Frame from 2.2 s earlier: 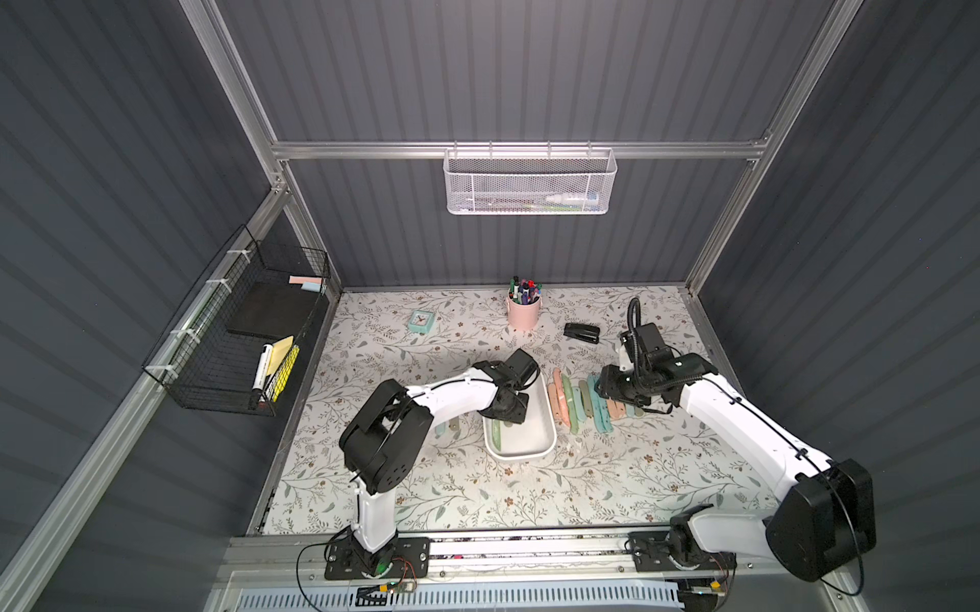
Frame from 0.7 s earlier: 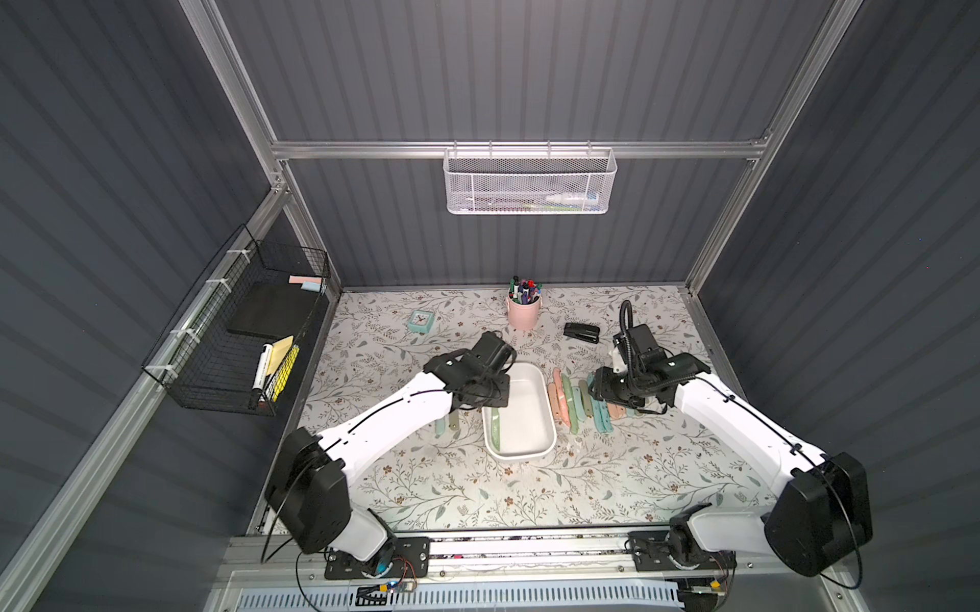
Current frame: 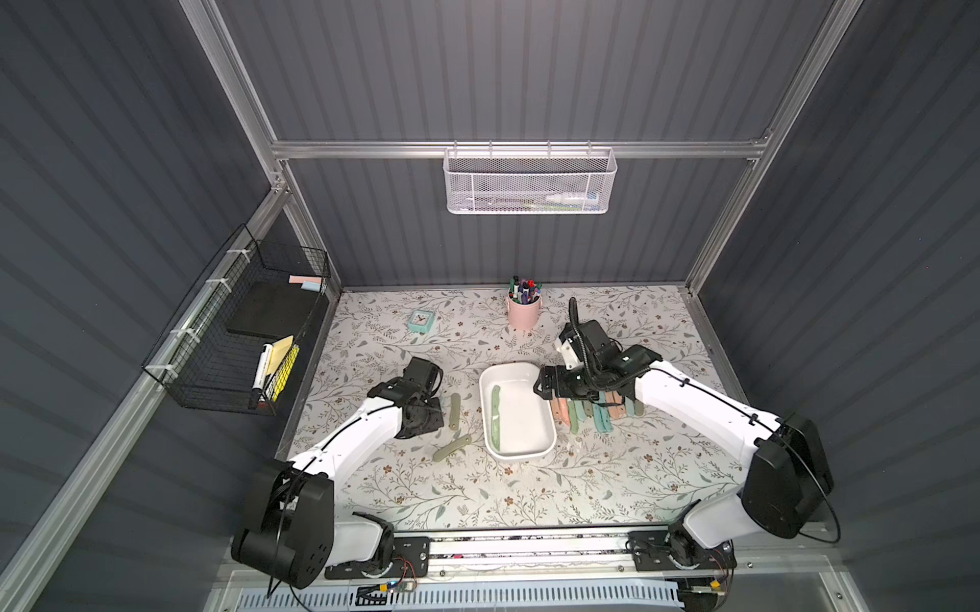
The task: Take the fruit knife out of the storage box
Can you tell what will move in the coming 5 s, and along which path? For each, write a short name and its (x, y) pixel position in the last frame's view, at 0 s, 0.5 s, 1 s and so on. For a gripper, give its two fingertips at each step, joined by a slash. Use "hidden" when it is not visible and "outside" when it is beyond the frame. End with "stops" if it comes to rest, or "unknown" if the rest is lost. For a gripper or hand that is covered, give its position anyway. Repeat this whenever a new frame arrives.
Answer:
olive folding knife: (452, 448) (450, 448) hidden hidden hidden hidden (436, 421) (422, 412) (420, 412) (430, 412) (433, 411)
left gripper: (441, 407)/(441, 427) (470, 427)/(467, 453) (459, 435)/(456, 459) (459, 435)/(456, 457) (462, 426)/(460, 449) (465, 417)/(463, 440) (443, 402)/(439, 421) (431, 395)/(429, 413) (434, 397)/(431, 414) (443, 398)/(439, 416) (446, 400)/(443, 418)

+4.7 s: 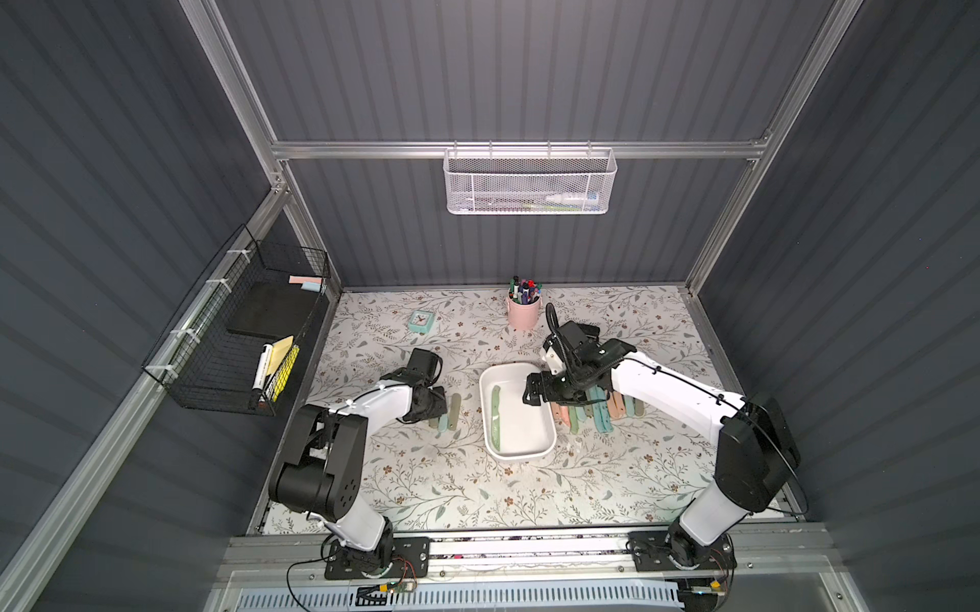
light green fruit knife: (496, 418) (496, 418) (496, 418) (496, 418) (496, 418) (499, 417) (514, 416) (518, 416) (518, 415) (517, 409) (510, 411)
left gripper: (446, 398)/(443, 416) (446, 401)/(444, 419) (452, 397)/(448, 416) (456, 393)/(451, 413) (453, 392)/(449, 413) (453, 392)/(449, 413) (453, 392)/(449, 413) (453, 392)/(449, 413) (453, 392)/(449, 413) (455, 392)/(450, 412) (467, 393)/(462, 405)
right gripper: (524, 389)/(527, 404) (525, 390)/(528, 405) (508, 396)/(513, 409) (494, 401)/(500, 411) (489, 403)/(499, 410) (488, 408)/(499, 410) (498, 411)/(514, 409) (501, 412)/(518, 409) (502, 410)/(518, 406) (503, 403)/(518, 399) (504, 398)/(518, 395)

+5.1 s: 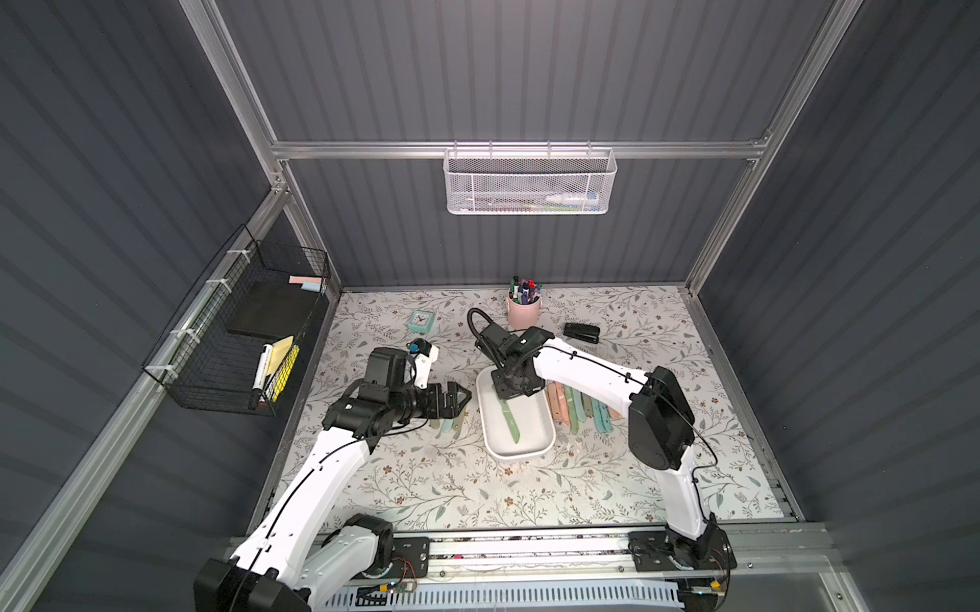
light green fruit knife: (507, 415) (507, 416) (509, 416) (510, 416) (513, 413) (520, 403) (566, 390) (628, 390) (644, 398) stops
right gripper: (504, 398)/(518, 395) (501, 408)/(515, 405) (500, 422)/(514, 418) (502, 424)/(514, 421) (505, 421)/(516, 418) (514, 411)/(524, 408) (561, 398)/(572, 396) (624, 398)/(634, 398) (640, 403)/(651, 403) stops

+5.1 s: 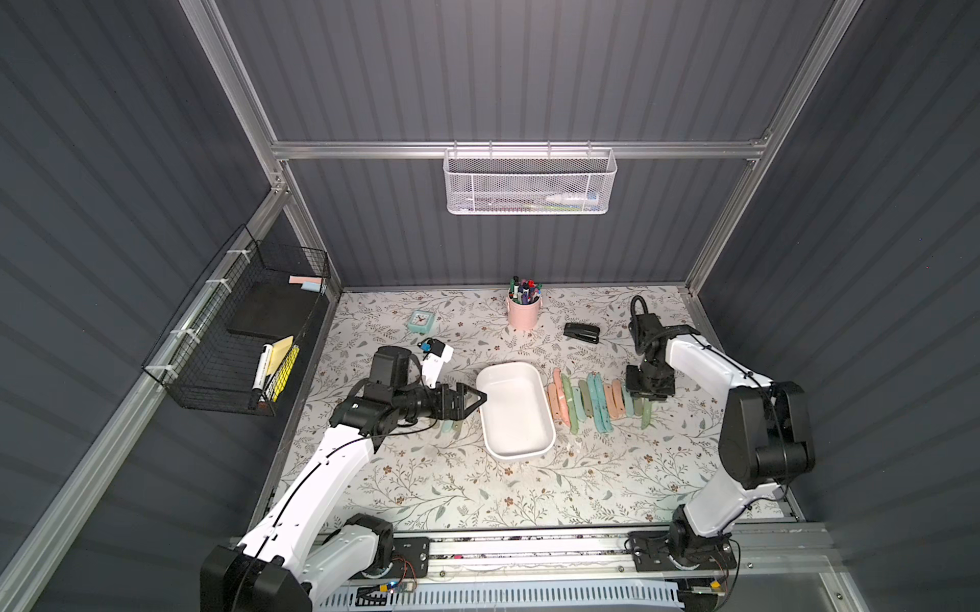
left gripper: (487, 395)/(484, 402) (475, 393)/(472, 402) (473, 393)/(470, 402) (473, 393)/(470, 402) (469, 392)/(466, 402) (465, 390)/(462, 402) (418, 394)/(424, 399) (361, 398)/(378, 395) (357, 399)/(375, 396) (363, 397)/(380, 394) (370, 388)/(387, 385)
right gripper: (637, 396)/(655, 398) (513, 401)/(522, 415) (499, 430)/(511, 439) (499, 438)/(511, 446) (507, 417)/(517, 427) (517, 390)/(524, 403) (572, 380)/(574, 396) (639, 375)/(635, 395) (633, 370)/(630, 390) stops

